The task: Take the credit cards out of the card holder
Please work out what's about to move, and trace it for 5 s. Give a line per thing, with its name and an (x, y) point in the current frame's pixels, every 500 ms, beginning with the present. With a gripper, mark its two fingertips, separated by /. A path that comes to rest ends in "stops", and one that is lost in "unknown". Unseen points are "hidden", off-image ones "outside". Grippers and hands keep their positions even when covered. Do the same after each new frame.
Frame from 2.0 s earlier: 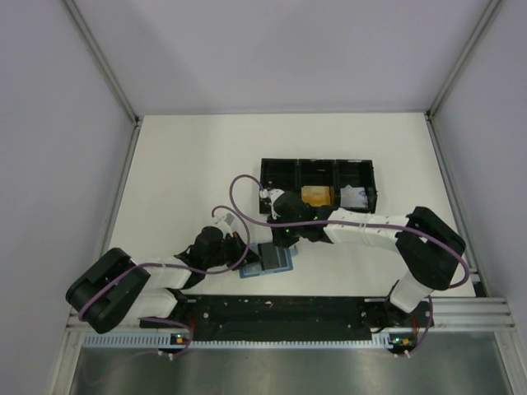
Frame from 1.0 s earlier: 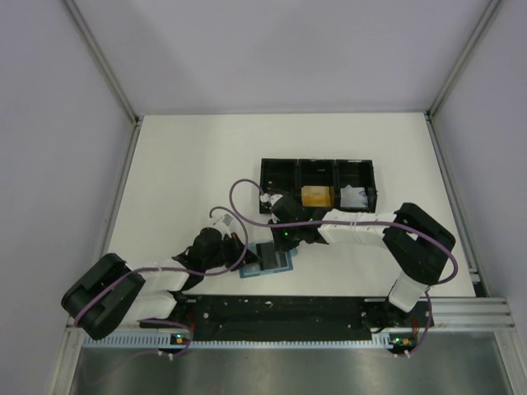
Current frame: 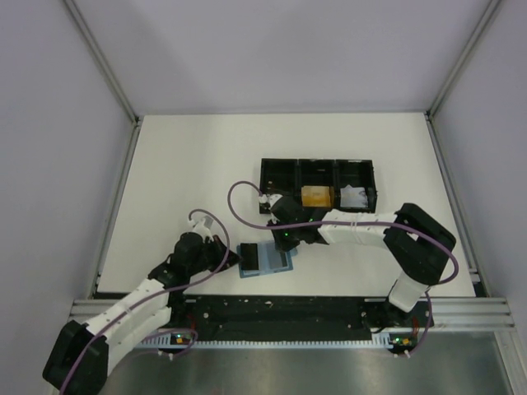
black credit card: (249, 257) (249, 253) (250, 252) (251, 252) (251, 252) (252, 253) (253, 252) (258, 248) (261, 234) (257, 222) (259, 223)
robot's left gripper: (241, 258)/(241, 258) (243, 253)/(243, 253) (244, 252)/(244, 252) (244, 253)/(244, 253) (237, 245)/(245, 241) (238, 218)/(252, 238) (257, 237)/(258, 258) (265, 248)/(265, 248) (259, 229)/(259, 229) (248, 217)/(248, 217) (252, 219)/(252, 219)
robot's right gripper: (277, 247)/(277, 247) (273, 248)/(285, 235) (253, 273)/(261, 249) (258, 260)/(262, 250) (263, 251)/(263, 251) (273, 250)/(273, 250) (274, 253)/(274, 253) (274, 251)/(274, 250) (279, 243)/(284, 223) (274, 242)/(277, 221) (267, 237)/(267, 222)

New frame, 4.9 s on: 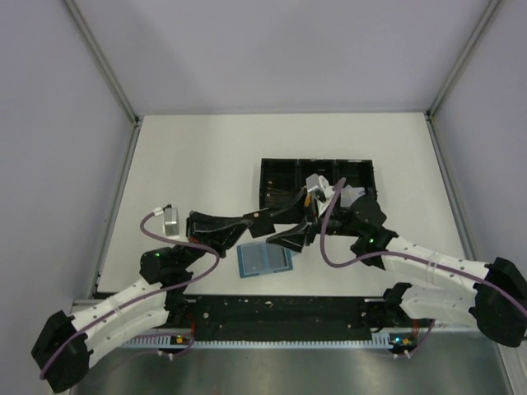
black credit card: (259, 223) (260, 215) (268, 190) (278, 191) (279, 193) stops
robot's left gripper: (252, 219)/(252, 219) (246, 210)/(249, 219) (199, 189)/(227, 203) (186, 203)/(215, 215) (179, 202)/(209, 212) (180, 202)/(211, 213) (187, 204)/(217, 214) (217, 223)/(241, 228) (236, 250)/(253, 251) (239, 259)/(248, 259) (248, 260)/(250, 260)
robot's right gripper: (267, 238)/(267, 221) (266, 224)/(266, 224) (279, 200)/(279, 200) (288, 195)/(288, 195) (290, 197)/(290, 197) (288, 192)/(290, 187) (288, 187)/(297, 175) (275, 232)/(287, 223) (272, 249)/(283, 245) (273, 254)/(283, 251) (271, 255)/(279, 252)

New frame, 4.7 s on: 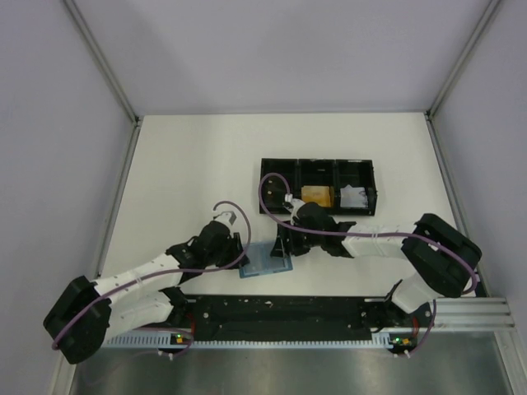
robot's left gripper: (242, 261)/(248, 261) (249, 261)/(252, 261) (241, 255)/(249, 255) (236, 247)/(247, 246) (266, 245)/(277, 244) (268, 252)/(275, 251) (268, 255)/(275, 253) (272, 257)/(277, 255) stops
robot's right gripper: (272, 254)/(282, 252) (269, 255)/(276, 253) (245, 255)/(252, 252) (258, 242)/(265, 237) (283, 249)/(289, 247) (288, 249)/(290, 248) (290, 251)/(292, 250) (287, 252)/(289, 252) (291, 248)/(293, 248) (291, 253)/(292, 253) (290, 253)/(291, 253)

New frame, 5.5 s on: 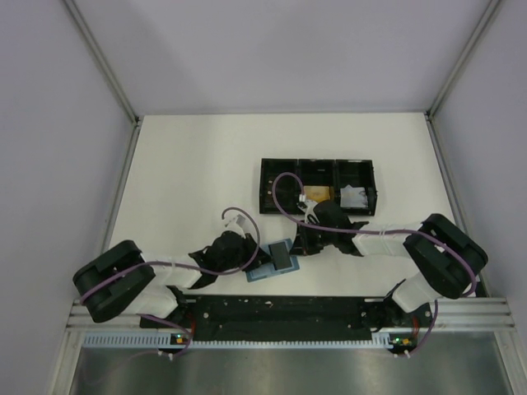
black credit card: (280, 256) (279, 256) (278, 255) (276, 255) (274, 258) (273, 258) (273, 258) (273, 258) (270, 259) (261, 258) (256, 258)
robot's left gripper: (272, 259)/(273, 258) (273, 259)/(275, 258) (273, 258)/(273, 258) (269, 258)/(269, 258) (268, 261)/(268, 261) (265, 261)/(265, 261) (267, 261)/(267, 261) (266, 261)/(266, 261) (263, 262)/(263, 262) (253, 257)/(253, 257) (248, 258)/(248, 258)
robot's right gripper: (290, 253)/(290, 253) (288, 252)/(289, 252) (286, 250)/(291, 248) (281, 246)/(283, 246) (283, 253)/(283, 253) (284, 252)/(284, 252) (276, 250)/(276, 250) (280, 252)/(280, 252) (281, 251)/(281, 251) (281, 249)/(281, 249) (277, 254)/(287, 247)

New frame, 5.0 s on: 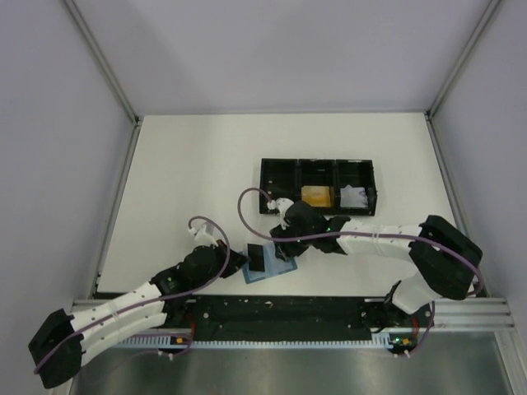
black credit card: (256, 258) (256, 258) (256, 257) (255, 256) (257, 254) (259, 256) (260, 258) (261, 252) (258, 228) stops
robot's left gripper: (248, 258)/(248, 258) (249, 258)/(249, 258) (250, 257)/(250, 257) (249, 255)/(249, 255) (233, 232)/(250, 238) (250, 233)/(257, 261) (264, 249)/(263, 263) (264, 251)/(264, 251) (254, 227)/(254, 227) (252, 224)/(252, 224) (250, 225)/(250, 225)
robot's right gripper: (277, 255)/(287, 247) (259, 273)/(267, 253) (255, 273)/(259, 259) (257, 260)/(257, 260) (261, 252)/(261, 252) (272, 255)/(272, 255) (271, 254)/(271, 254) (270, 251)/(271, 247) (275, 236)/(280, 219) (269, 239)/(270, 224) (266, 238)/(265, 229)

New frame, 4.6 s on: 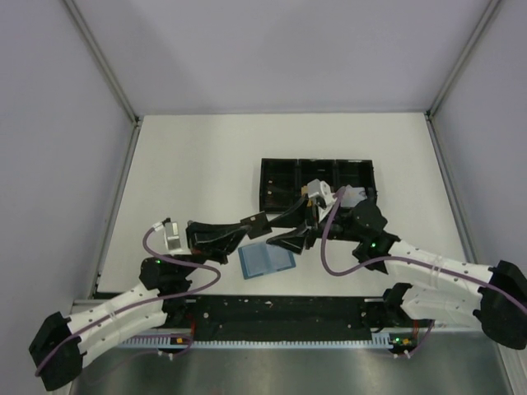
black credit card: (256, 225) (255, 226) (255, 214) (275, 191) (278, 190) (280, 192) (281, 194) stops
robot's left gripper: (251, 224)/(251, 224) (250, 225)/(250, 225) (248, 213)/(253, 224) (202, 184)/(233, 195) (189, 197)/(220, 209) (169, 200)/(203, 205) (172, 199)/(204, 204) (201, 203)/(229, 210) (235, 240)/(256, 242) (243, 251)/(261, 252) (247, 256)/(256, 257)
robot's right gripper: (268, 239)/(268, 225) (266, 238)/(265, 229) (267, 224)/(267, 224) (286, 197)/(286, 197) (292, 189)/(292, 189) (292, 197)/(292, 197) (290, 191)/(292, 185) (291, 181)/(300, 170) (283, 224)/(294, 218) (276, 244)/(284, 241) (279, 250)/(287, 248)

